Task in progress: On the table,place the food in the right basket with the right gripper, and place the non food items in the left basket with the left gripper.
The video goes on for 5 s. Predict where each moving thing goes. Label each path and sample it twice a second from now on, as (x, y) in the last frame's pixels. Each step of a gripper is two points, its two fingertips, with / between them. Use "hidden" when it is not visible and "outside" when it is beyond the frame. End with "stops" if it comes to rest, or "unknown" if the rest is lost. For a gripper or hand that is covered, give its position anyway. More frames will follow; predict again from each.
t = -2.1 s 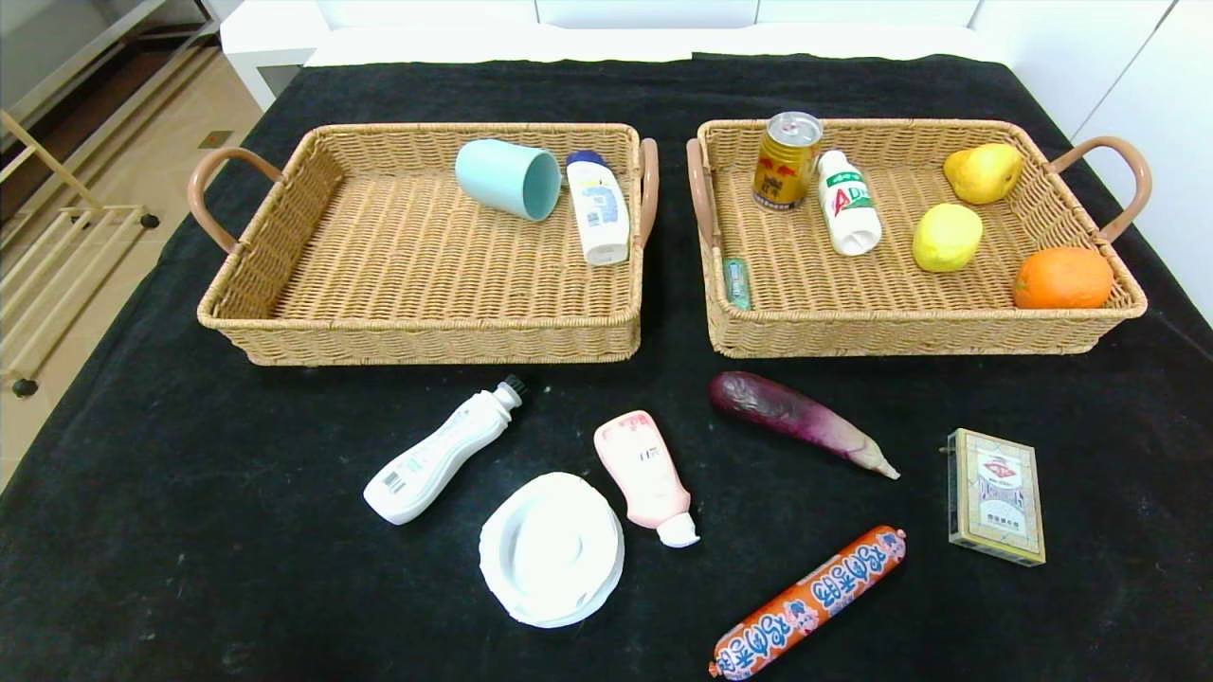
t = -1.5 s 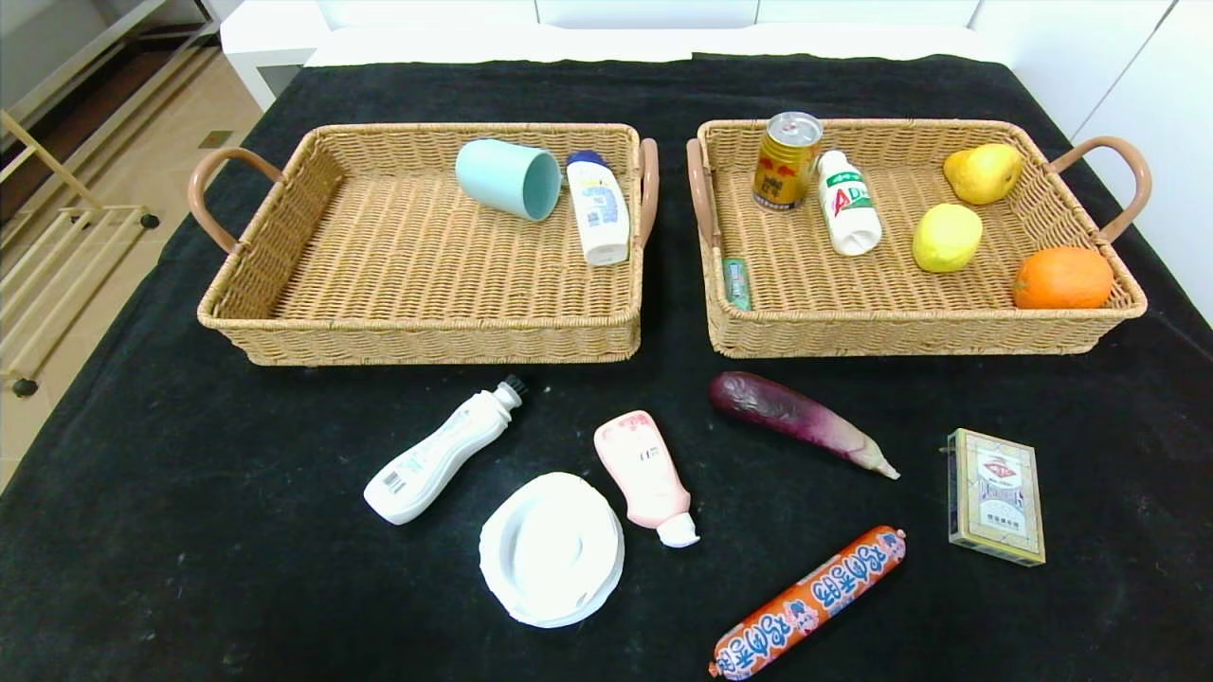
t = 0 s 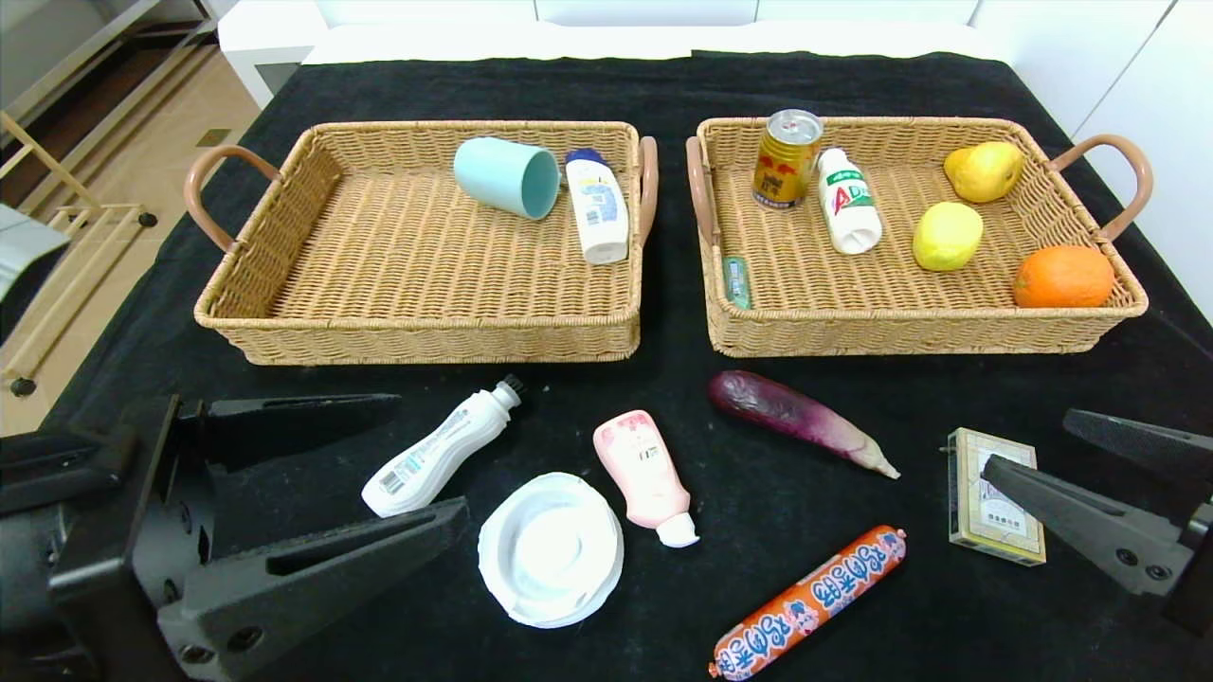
left gripper: (400, 398)/(466, 508) (389, 388)/(461, 490) (377, 379)/(455, 472) (380, 386)/(458, 483) (394, 405)/(469, 510) (399, 409)/(474, 516) stops
right gripper: (986, 464)/(1065, 417) (993, 453)/(1088, 416) (1001, 441)/(1111, 415) (884, 451)/(988, 408) (758, 456)/(847, 397) (739, 448)/(823, 390) (737, 436)/(819, 383) (732, 431)/(812, 382) (739, 427)/(805, 388) (753, 422)/(800, 396) (754, 421)/(804, 395)

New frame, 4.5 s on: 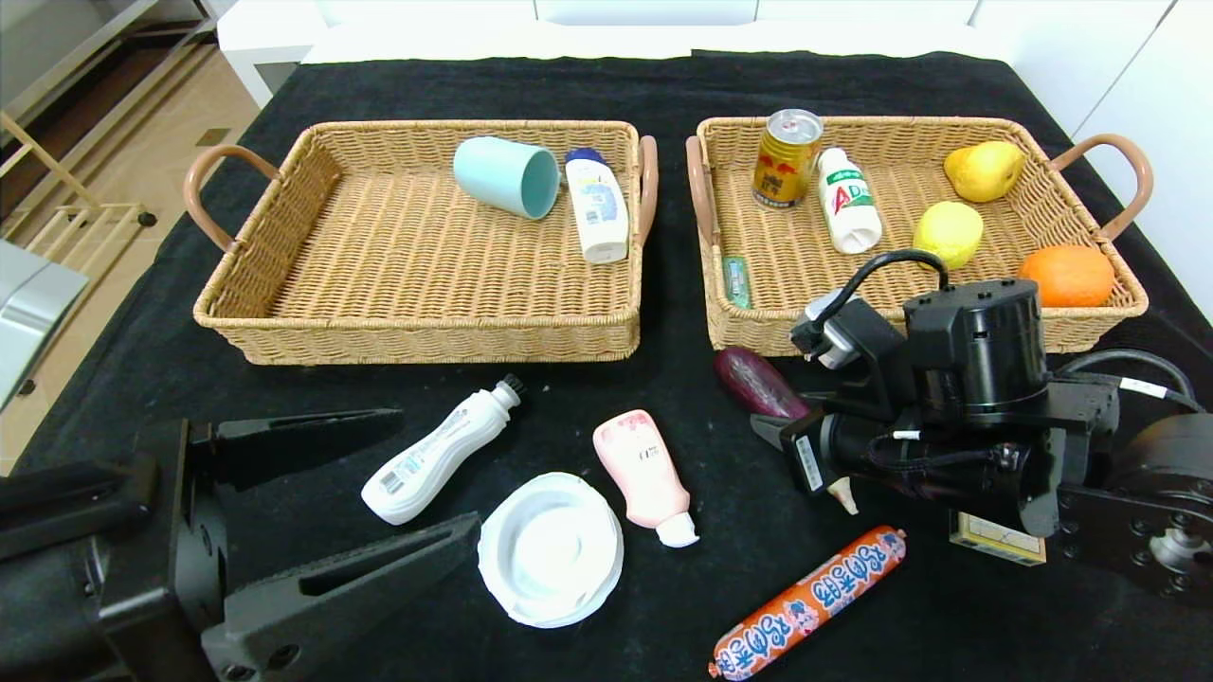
purple eggplant: (783, 417) (785, 416) (796, 399) (818, 342) (833, 253) (843, 188) (833, 221) (823, 253) (812, 264) (801, 270) (800, 271)
right gripper: (752, 422)/(800, 396) (754, 421)/(803, 395) (765, 405)/(818, 379) (788, 350)/(845, 325) (805, 262)/(860, 239) (818, 191)/(873, 169) (813, 188)/(879, 161) (808, 184)/(884, 153) (827, 229)/(893, 197) (851, 286)/(903, 254) (846, 416)/(969, 458)

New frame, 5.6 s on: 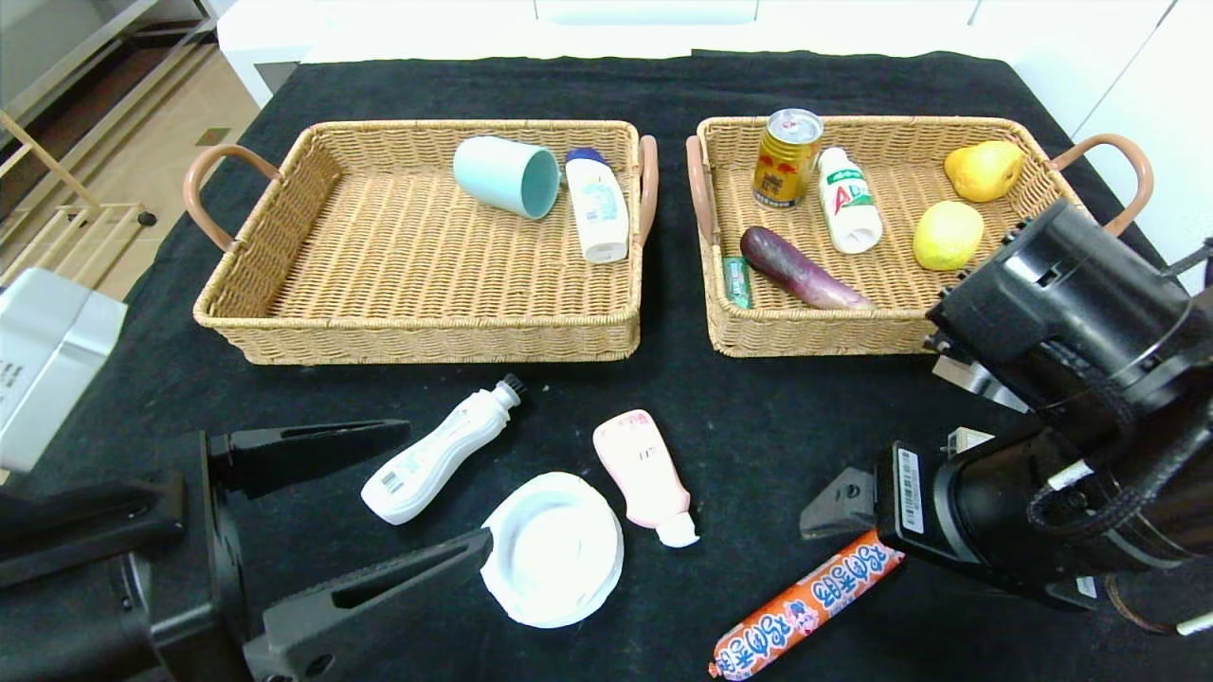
orange wrapped sausage: (809, 604) (809, 604) (809, 604) (809, 604) (809, 604) (807, 607) (810, 610) (818, 601) (828, 574) (864, 442) (878, 275)
right gripper: (802, 527)/(929, 576) (785, 534)/(907, 584) (768, 542)/(885, 592) (755, 549)/(868, 599) (756, 555)/(864, 601) (773, 565)/(850, 595) (789, 573)/(839, 589) (795, 566)/(844, 581) (807, 539)/(857, 554) (844, 401)/(897, 420) (871, 234)/(917, 260)

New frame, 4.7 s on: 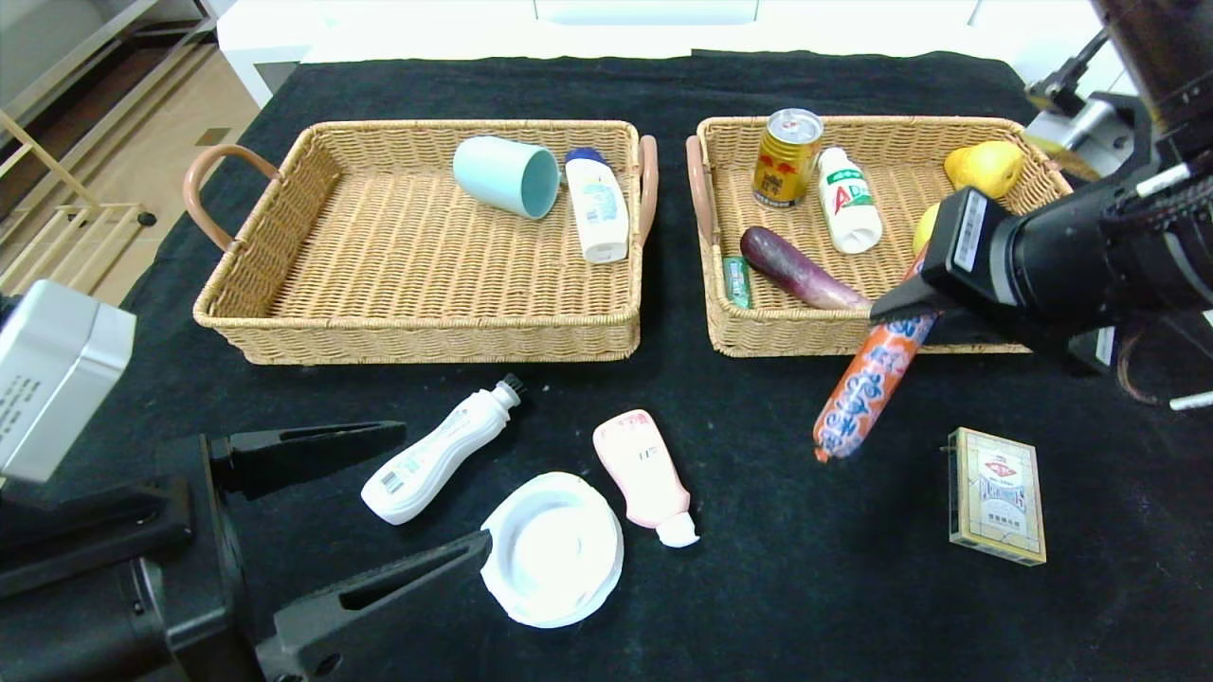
orange wrapped sausage: (885, 354) (871, 215) (861, 193) (844, 228) (830, 257) stops
right gripper: (870, 313)/(921, 333) (871, 173)/(912, 204) (862, 157)/(897, 188) (850, 165)/(899, 207) (846, 182)/(905, 229) (892, 259)/(938, 271) (938, 335)/(970, 313) (946, 400)/(974, 380) (949, 453)/(965, 432) (937, 475)/(948, 446) (931, 487)/(941, 449)

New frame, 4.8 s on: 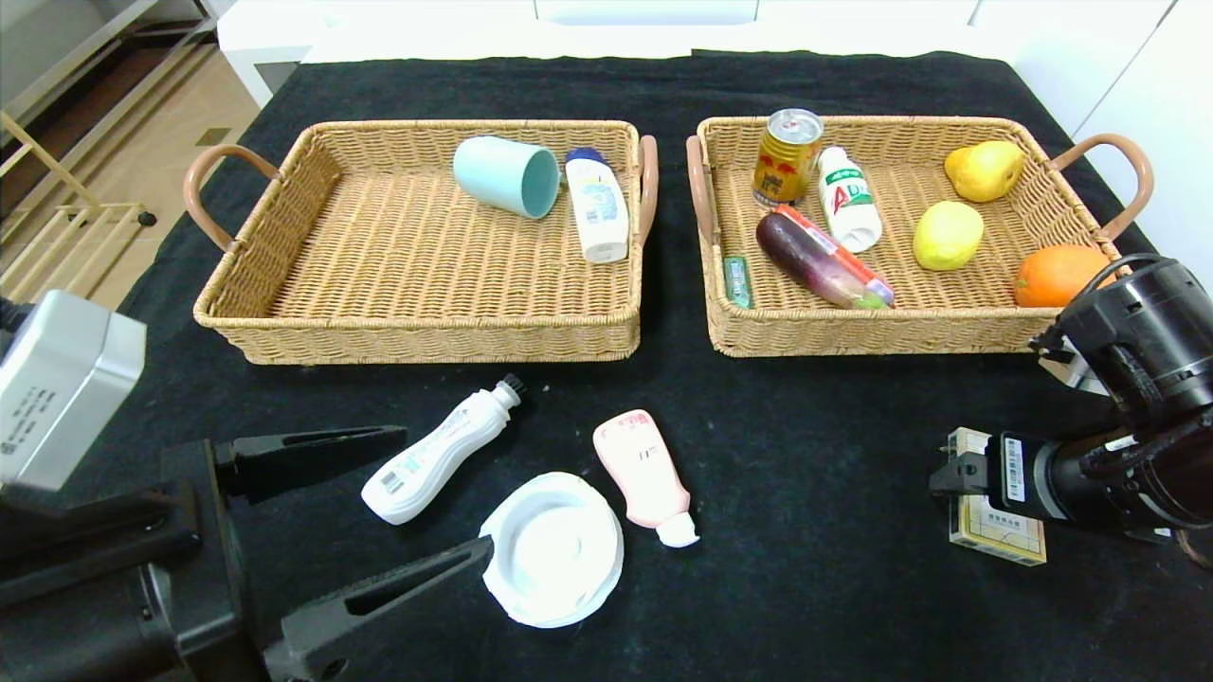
playing card box: (997, 496) (994, 495) (984, 491) (899, 483) (818, 478) (760, 495) stops
left gripper: (406, 430)/(493, 544) (408, 434)/(494, 547) (409, 438)/(495, 549) (410, 437)/(496, 547) (411, 435)/(496, 545) (409, 432)/(495, 544) (409, 432)/(495, 546) (407, 431)/(495, 540) (404, 431)/(495, 533) (398, 427)/(493, 523) (382, 414)/(483, 497)
right gripper: (929, 485)/(942, 449) (934, 490)/(939, 449) (931, 491)/(929, 445) (849, 491)/(843, 440) (771, 494)/(761, 439) (714, 515)/(703, 460) (709, 511)/(701, 458) (745, 530)/(761, 458) (781, 548)/(820, 458) (819, 566)/(876, 459) (869, 582)/(915, 463)

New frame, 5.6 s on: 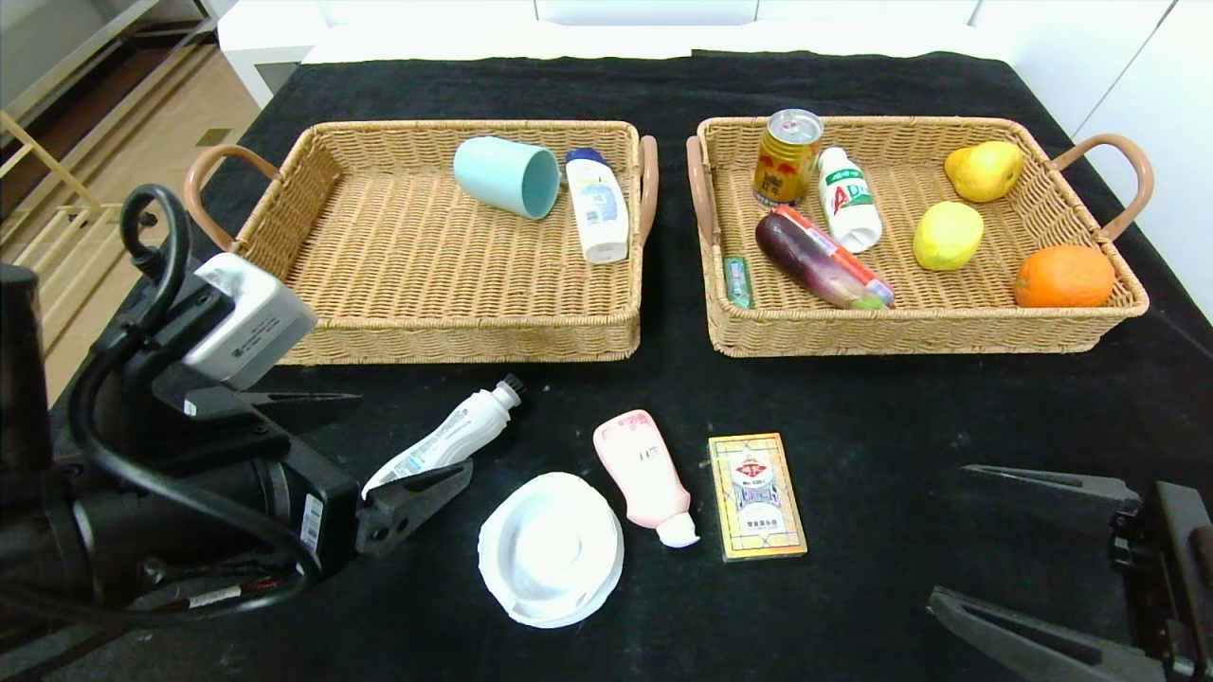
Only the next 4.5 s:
white bottle with black cap: (440, 453) (440, 453) (440, 453) (440, 453) (440, 453) (438, 453) (435, 454) (414, 443) (391, 372) (370, 253)
left gripper: (362, 398)/(472, 466) (396, 402)/(485, 455) (410, 407)/(492, 457) (414, 413)/(495, 465) (416, 418)/(497, 468) (424, 431)/(483, 462) (424, 435)/(474, 462) (402, 421)/(456, 447) (375, 350)/(433, 374) (350, 235)/(409, 255)
right gripper: (929, 601)/(963, 468) (953, 598)/(978, 462) (963, 595)/(986, 459) (967, 594)/(990, 457) (968, 598)/(990, 459) (967, 607)/(988, 463) (969, 614)/(988, 467) stops

